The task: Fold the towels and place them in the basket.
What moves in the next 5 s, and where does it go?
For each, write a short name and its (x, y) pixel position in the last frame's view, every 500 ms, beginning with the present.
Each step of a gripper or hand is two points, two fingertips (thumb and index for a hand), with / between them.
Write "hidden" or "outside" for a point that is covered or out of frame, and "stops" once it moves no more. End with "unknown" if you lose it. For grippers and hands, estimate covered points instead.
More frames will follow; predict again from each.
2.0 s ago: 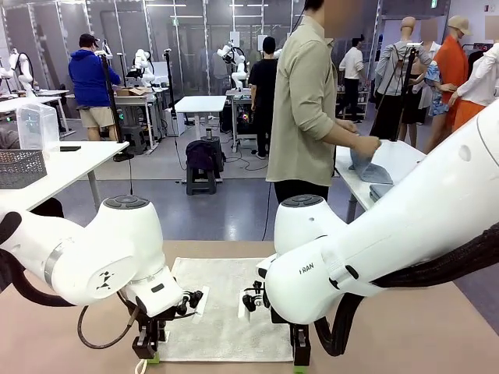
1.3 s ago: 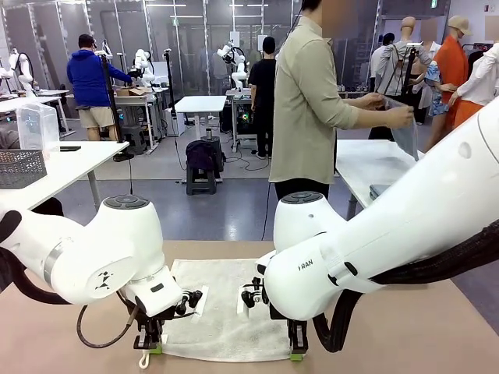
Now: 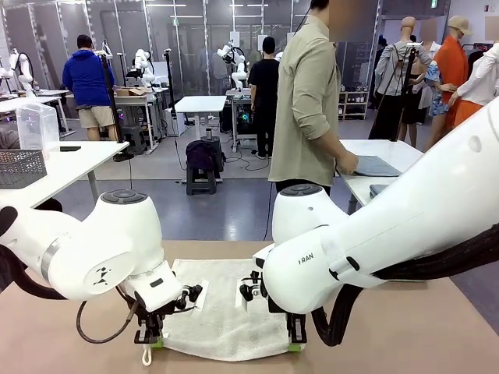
white towel: (228, 309) (228, 297) (226, 288) (225, 282) (225, 278) (225, 277) stops
blue-gray towel: (373, 166) (366, 164) (362, 162) hidden (400, 194) stops
hand on the left: (357, 161)/(355, 170) (371, 156)/(367, 165) (388, 153)/(385, 161) outside outside outside outside outside outside outside (324, 196)/(319, 205)
robot's left gripper: (159, 349)/(159, 348) (159, 318)/(160, 317) (162, 291)/(162, 290) (167, 266)/(167, 265) (173, 254)/(173, 253) (174, 254)/(175, 253) (174, 250)/(175, 249) (179, 253)/(179, 252) (182, 251)/(182, 250) (181, 251)/(184, 241) (178, 241)/(183, 224)
robot's right gripper: (293, 352)/(293, 354) (294, 325)/(294, 327) (290, 302)/(290, 303) (284, 271)/(284, 272) (281, 257)/(281, 259) (279, 258)/(279, 259) (279, 257)/(279, 258) (277, 258)/(277, 259) (280, 256)/(280, 257) (280, 248)/(278, 258) (281, 235)/(278, 251)

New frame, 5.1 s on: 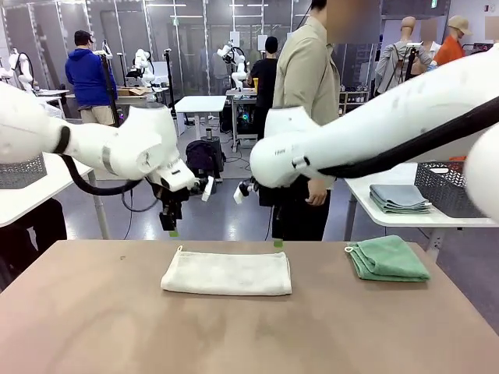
robot's left gripper: (175, 237)/(180, 220) (147, 222)/(155, 205) (136, 239)/(142, 221) (132, 240)/(139, 223) (133, 238)/(141, 221) (140, 236)/(149, 220) stops
robot's right gripper: (282, 230)/(278, 246) (296, 218)/(276, 226) (320, 249)/(293, 242) (314, 253)/(289, 242) (315, 253)/(289, 241) (315, 253)/(290, 242) (309, 259)/(283, 248) (298, 268)/(271, 259) (295, 268)/(268, 262) (296, 273)/(270, 268) (293, 276)/(269, 272)

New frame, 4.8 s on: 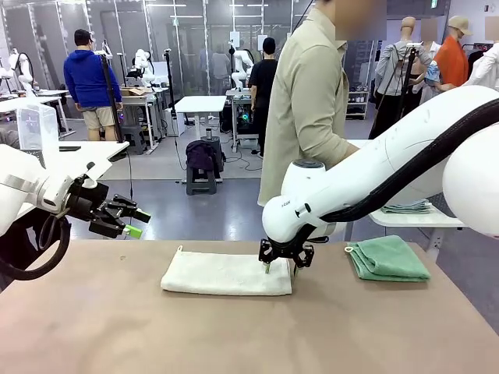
white towel: (227, 273) (227, 273) (229, 273) (231, 273) (242, 273) (252, 273) (249, 273) (234, 273) (228, 272) stops
hand on the left: outside outside outside (401, 203)/(408, 208) outside outside (353, 202)/(349, 210) outside outside outside outside
robot's right gripper: (293, 276)/(269, 271) (292, 277)/(272, 274) (288, 275)/(277, 274) (283, 274)/(280, 274) (288, 273)/(286, 272) (305, 259)/(303, 260) (285, 247)/(283, 247) (247, 250)/(245, 250) (223, 248)/(221, 248) (218, 253)/(210, 252) (221, 253)/(200, 248)

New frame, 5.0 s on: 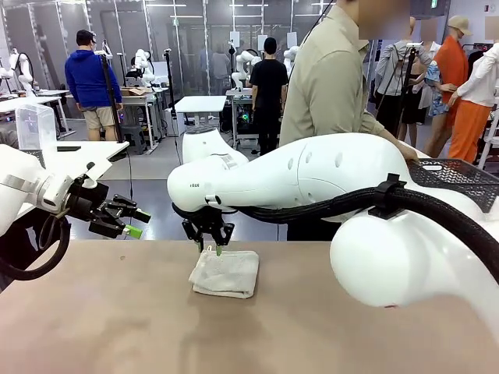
blue-gray towel: hidden hidden (397, 188) (389, 179) (384, 173) hidden hidden hidden hidden hidden hidden
stack of folded towels: hidden hidden (397, 194) (388, 186) (383, 181) hidden hidden hidden hidden hidden hidden
dark gray plastic basket: (455, 185) (415, 161) (396, 156) (394, 157) (393, 157) (393, 157) hidden hidden hidden hidden hidden
hand on the left: outside outside (404, 194)/(401, 202) (398, 184)/(396, 194) (394, 178)/(392, 189) outside outside outside outside outside outside
robot's right gripper: (221, 253)/(200, 248) (227, 242)/(203, 238) (262, 231)/(235, 226) (272, 240)/(245, 232) (271, 238)/(245, 230) (271, 238)/(245, 230) (271, 238)/(245, 230) (269, 250)/(243, 242) (269, 271)/(244, 263) (266, 276)/(242, 267) (262, 276)/(244, 270)

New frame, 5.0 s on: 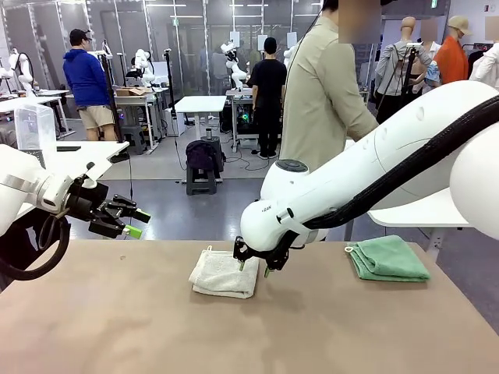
white towel: (225, 273) (226, 273) (226, 273) (227, 273) (227, 273) (281, 254) (334, 244) (364, 243) (380, 249) (396, 252) (396, 255)
hand on the left: outside outside outside outside outside outside outside (306, 206)/(300, 215) (233, 221)/(231, 229) (215, 221)/(213, 229) (232, 219)/(230, 227)
hand on the right: outside outside outside outside outside outside outside outside (312, 203)/(313, 209) (296, 209)/(299, 215) (308, 214)/(310, 220)
robot's right gripper: (262, 276)/(244, 270) (254, 275)/(251, 274) (252, 274)/(251, 274) (253, 274)/(251, 273) (253, 274)/(251, 273) (285, 239)/(284, 238) (352, 212)/(350, 212) (373, 215)/(371, 215) (399, 232)/(397, 232) (421, 244)/(417, 245) (423, 241)/(402, 244)

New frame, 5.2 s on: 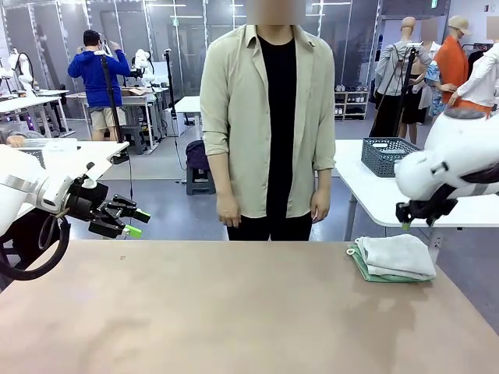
white towel: (396, 256) (396, 256) (396, 256) (396, 256) (396, 256) (396, 256) (393, 254) (380, 245) (355, 200) (350, 167) (364, 148)
green towel: (391, 262) (391, 262) (391, 262) (391, 262) (391, 262) (391, 262) (389, 261) (376, 256) (358, 211) (356, 179) (374, 160)
hand on the left: (239, 218)/(237, 227) (250, 217)/(247, 226) (253, 215)/(249, 224) (231, 218)/(227, 227) (210, 222)/(207, 231) (213, 228)/(210, 237) (238, 226)/(234, 235) (239, 225)/(235, 234) (234, 236)/(229, 245) (241, 242)/(236, 250) (267, 241)/(262, 249)
hand on the right: (313, 217)/(314, 222) (327, 221)/(327, 228) (331, 223)/(332, 231) (312, 226)/(315, 233) (301, 226)/(305, 233) (351, 224)/(361, 234) (406, 242)/(429, 255) (392, 235)/(410, 242) (359, 187)/(371, 187) (350, 155)/(356, 154) (364, 135)/(367, 138)
robot's right gripper: (429, 230)/(404, 233) (473, 189)/(438, 192) outside/(463, 184) (497, 184)/(456, 185) stops

